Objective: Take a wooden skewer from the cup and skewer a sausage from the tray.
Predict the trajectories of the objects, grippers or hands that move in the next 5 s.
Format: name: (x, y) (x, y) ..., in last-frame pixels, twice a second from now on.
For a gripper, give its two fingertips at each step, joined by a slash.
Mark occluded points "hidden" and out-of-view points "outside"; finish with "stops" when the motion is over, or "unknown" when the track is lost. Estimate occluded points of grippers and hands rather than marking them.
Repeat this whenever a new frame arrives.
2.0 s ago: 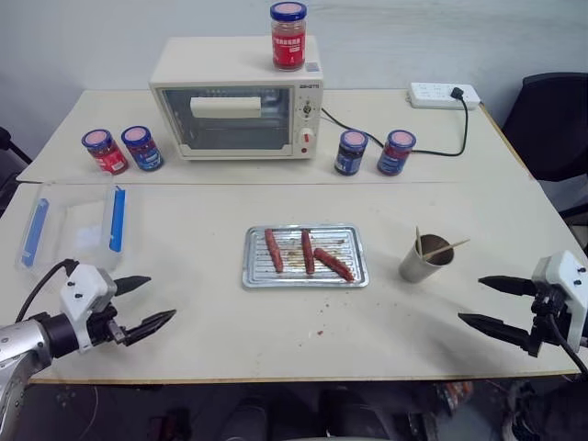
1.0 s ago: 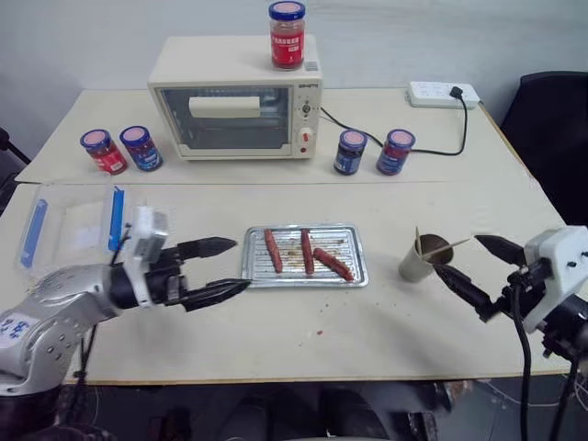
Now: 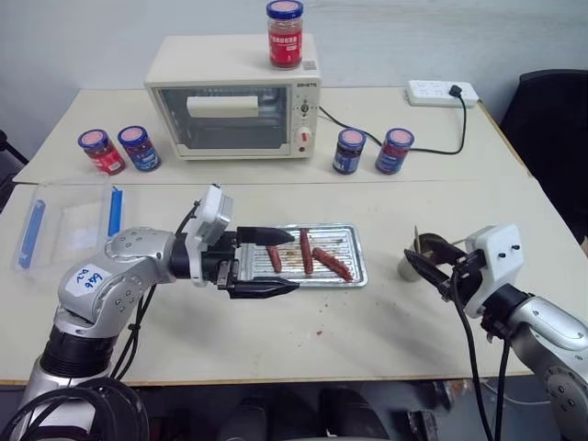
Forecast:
wooden skewer: (438, 252) hidden (439, 247) (425, 204) (345, 194) (344, 198) (347, 192) stops
left gripper: (295, 239)/(300, 285) (299, 231)/(303, 278) (299, 227)/(304, 274) (296, 235)/(304, 280) (312, 184)/(334, 228) (323, 191)/(334, 211) (332, 190)/(342, 211) (333, 191)/(343, 206) (338, 192)/(347, 201) (341, 189)/(348, 198) (343, 182)/(350, 195)
right gripper: (417, 236)/(403, 250) (423, 234)/(420, 240) (448, 220)/(444, 225) (449, 163)/(446, 167) (378, 154)/(374, 159) (380, 160)/(377, 164) (380, 155)/(377, 159) (380, 153)/(377, 156) stops

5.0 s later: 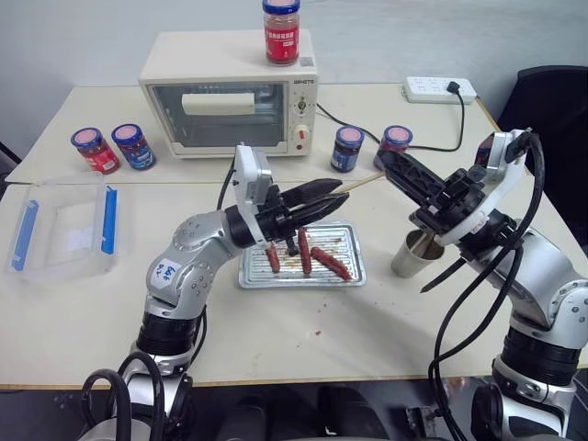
wooden skewer: (348, 188) (349, 179) (283, 202) (238, 241) (240, 242) (239, 240) (240, 237) (235, 243) (255, 264) (270, 260) (276, 259)
red sausage: (333, 264) (333, 264) (328, 262) (328, 262) (328, 262) (328, 262) (328, 262) (343, 243) (377, 273) (375, 277) (373, 278)
left gripper: (343, 182)/(350, 195) (343, 179)/(345, 186) (273, 203)/(276, 209) (231, 239)/(233, 245) (233, 240)/(236, 246) (233, 237)/(236, 244) (232, 234)/(235, 242) (230, 240)/(231, 247) (247, 259)/(246, 267) (260, 254)/(259, 263) (265, 252)/(264, 261)
right gripper: (381, 150)/(378, 153) (381, 145)/(380, 163) (369, 211)/(356, 219) (340, 255)/(327, 269) (333, 257)/(322, 271) (333, 258)/(324, 270) (332, 260)/(326, 268) (341, 235)/(334, 247) (370, 261)/(368, 281) (367, 265)/(365, 286) (365, 266)/(363, 286)

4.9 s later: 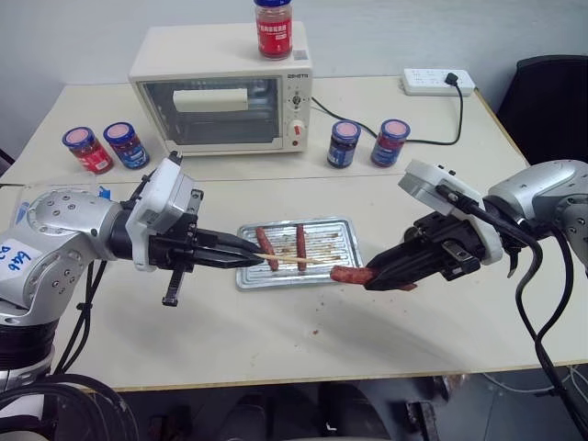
wooden skewer: (276, 258) (278, 261) (280, 261) (276, 259) (271, 254) (272, 252) (269, 247) (272, 249) (290, 251) (294, 256) (261, 242)
red sausage: (373, 278) (371, 275) (363, 272) (361, 270) (362, 269) (363, 263) (363, 262) (361, 262) (352, 262) (333, 262) (289, 239)
left gripper: (265, 252)/(264, 261) (266, 255)/(264, 264) (268, 255)/(267, 264) (264, 253)/(263, 262) (259, 248)/(259, 257) (259, 246)/(259, 256) (257, 241)/(256, 250) (258, 243)/(258, 252) (275, 245)/(274, 254) (277, 250)/(277, 259) (243, 242)/(245, 250)
right gripper: (365, 266)/(364, 287) (364, 264)/(362, 283) (356, 259)/(354, 280) (356, 258)/(353, 279) (356, 256)/(353, 277) (356, 250)/(353, 270) (356, 249)/(353, 268) (355, 249)/(351, 268) (345, 248)/(341, 268) (336, 246)/(337, 269) (338, 206)/(336, 238)

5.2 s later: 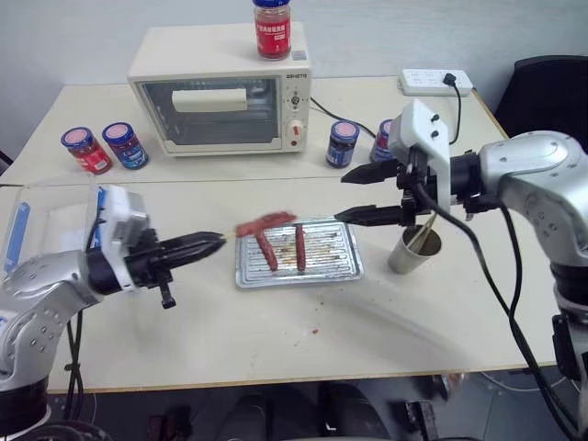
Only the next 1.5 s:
wooden skewer: (242, 231) (119, 205) (54, 222) (70, 241)
red sausage: (266, 223) (133, 190) (60, 209) (71, 227)
left gripper: (223, 235)/(226, 242) (110, 215)/(115, 218) (45, 224)/(50, 226) (35, 225)/(41, 226)
right gripper: (341, 180)/(334, 217) (308, 166)/(300, 216) (304, 163)/(294, 208) (307, 166)/(296, 211)

